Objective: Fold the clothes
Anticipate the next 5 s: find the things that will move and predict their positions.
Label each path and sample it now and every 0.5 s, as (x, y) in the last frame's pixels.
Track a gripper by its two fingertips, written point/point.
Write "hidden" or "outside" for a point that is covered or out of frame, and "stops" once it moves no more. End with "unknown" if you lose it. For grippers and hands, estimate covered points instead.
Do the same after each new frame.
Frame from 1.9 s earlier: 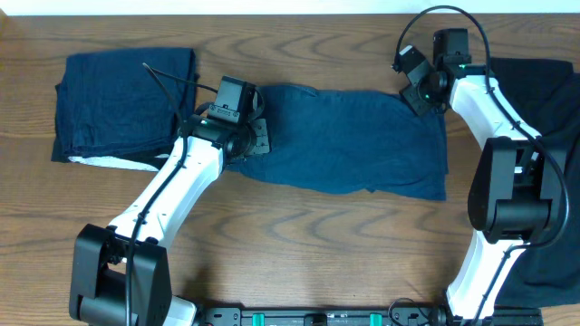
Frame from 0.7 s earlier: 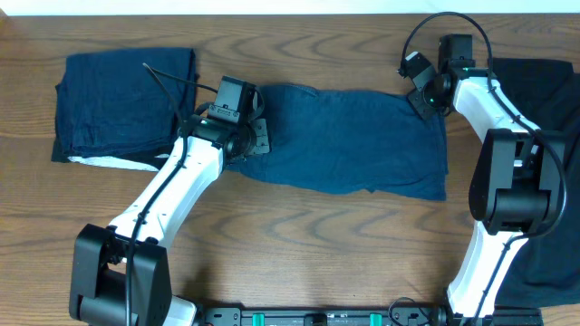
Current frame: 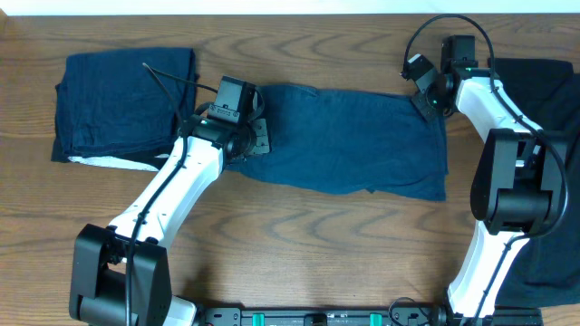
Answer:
robot's left gripper: (255, 139)/(263, 138) (255, 139)/(262, 138) (255, 139)/(262, 138) (255, 139)/(262, 138) (254, 139)/(262, 138) (254, 139)/(262, 138) (254, 139)/(262, 138) (258, 124)/(266, 124) (232, 92)/(240, 93) (233, 89)/(254, 92) (237, 95)/(257, 100)
robot's right gripper: (421, 102)/(422, 101) (420, 101)/(425, 97) (416, 105)/(430, 96) (418, 97)/(432, 85) (424, 107)/(437, 94) (428, 105)/(433, 100) (426, 109)/(426, 109) (419, 133)/(419, 133) (407, 133)/(407, 133) stops

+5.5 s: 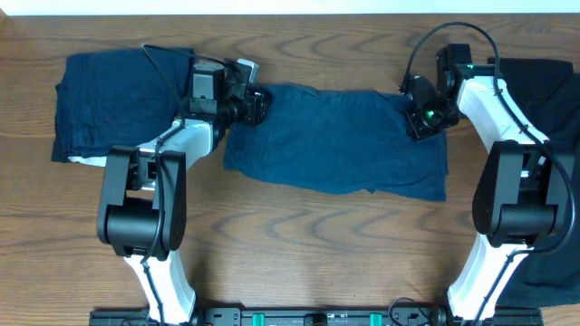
robot's left gripper: (252, 93)/(270, 99) (252, 105)/(267, 110) (251, 100)/(264, 104) (246, 97)/(261, 101) (239, 85)/(258, 90) (241, 90)/(260, 95) (251, 90)/(252, 90) (249, 131)/(249, 131) (250, 132)/(251, 132) (268, 158)/(269, 158) (264, 171)/(266, 172)

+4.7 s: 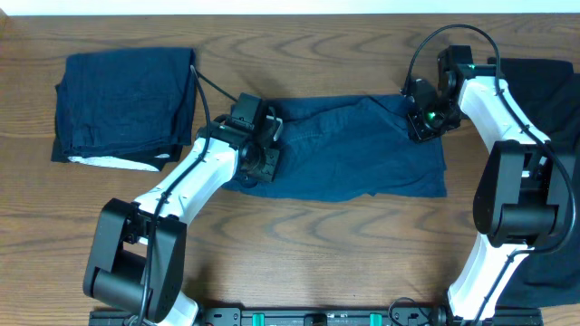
blue shorts: (337, 148) (337, 149) (337, 149) (337, 149) (336, 148) (331, 148) (328, 152) (324, 157) (323, 156) (323, 154) (323, 109)
robot's left gripper: (267, 168)/(268, 168) (255, 167)/(277, 172) (252, 150)/(278, 155) (247, 141)/(271, 140) (258, 138)/(259, 138) (244, 131)/(245, 131) (236, 172)/(237, 172) (222, 201)/(223, 201) (227, 195)/(228, 195) (234, 193)/(235, 193) (238, 144)/(239, 144)
robot's right gripper: (412, 136)/(412, 136) (412, 135)/(412, 135) (411, 135)/(411, 135) (411, 135)/(411, 135) (408, 134)/(408, 134) (434, 125)/(434, 125) (411, 165)/(411, 165) (412, 183)/(412, 183) (410, 188)/(410, 188) (404, 182)/(404, 182) (404, 125)/(404, 125)

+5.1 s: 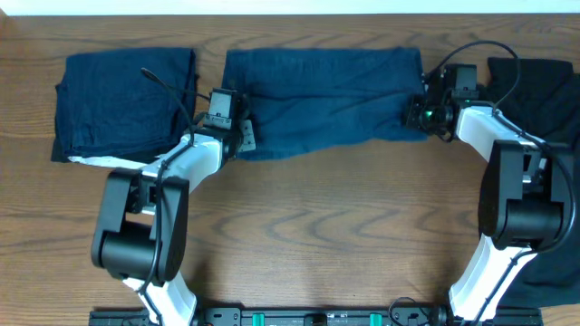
blue shorts: (323, 100) (322, 109) (322, 119) (320, 134) (319, 141) (319, 142) (319, 142) (319, 143) (317, 149) stops
robot's left gripper: (238, 135)/(239, 135) (234, 140)/(235, 140) (220, 163)/(222, 163) (216, 192)/(218, 192) (201, 219)/(228, 215) (210, 179)/(231, 176) (221, 171)/(232, 169) (221, 184)/(232, 183) (219, 199)/(226, 199) (221, 166)/(229, 165) (224, 160)/(231, 159)
robot's right gripper: (406, 116)/(406, 116) (412, 124)/(412, 124) (433, 153)/(433, 153) (422, 206)/(422, 206) (418, 215)/(427, 219) (434, 171)/(438, 172) (414, 141)/(414, 141) (399, 156)/(399, 156) (427, 155)/(429, 155) (409, 186)/(409, 186) (405, 236)/(405, 236)

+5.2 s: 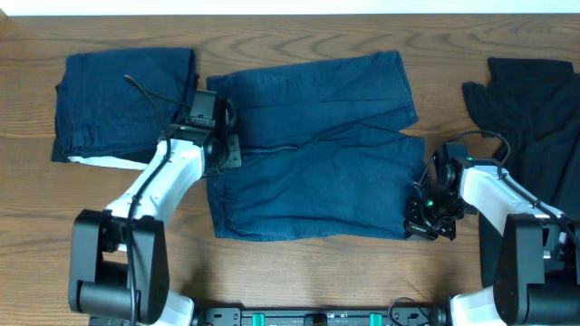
blue shorts: (316, 150) (316, 150) (316, 150) (316, 150) (315, 150) (311, 151) (305, 153) (301, 155) (303, 155) (312, 153) (314, 153)
robot's left gripper: (222, 158)/(230, 157) (209, 156)/(227, 149) (223, 164)/(240, 157) (223, 166)/(240, 159) (230, 163)/(232, 162) (229, 151)/(230, 150) (216, 166)/(217, 166) (210, 167)/(211, 167) (216, 170)/(217, 169) (225, 152)/(228, 151) (208, 146)/(221, 144)
robot's right gripper: (407, 238)/(407, 238) (404, 202)/(416, 207) (404, 168)/(418, 172) (405, 166)/(419, 170) (405, 165)/(419, 169) (409, 157)/(410, 158) (400, 137)/(400, 137) (393, 148)/(393, 148) (411, 150)/(411, 150) (424, 103)/(424, 103) (398, 95)/(398, 95)

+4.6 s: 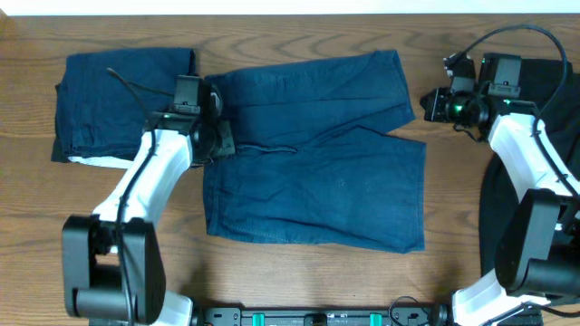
blue shorts: (314, 153) (314, 153) (314, 153) (320, 158) (326, 163) stops
robot's left gripper: (222, 147)/(228, 146) (212, 140)/(216, 139) (223, 139)/(225, 138) (224, 141)/(226, 140) (226, 137)/(228, 136) (231, 129)/(233, 128) (234, 134)/(235, 134) (224, 134)/(225, 134) (221, 157)/(222, 157) (226, 181)/(227, 180) (227, 177)/(228, 177)
robot's right gripper: (422, 100)/(422, 100) (392, 95)/(392, 95) (385, 107)/(385, 107) (399, 131)/(399, 131) (418, 110)/(418, 110) (421, 71)/(421, 71) (408, 83)/(408, 83) (421, 82)/(429, 82) (415, 136)/(415, 136) (411, 180)/(411, 180) (410, 172)/(410, 172)

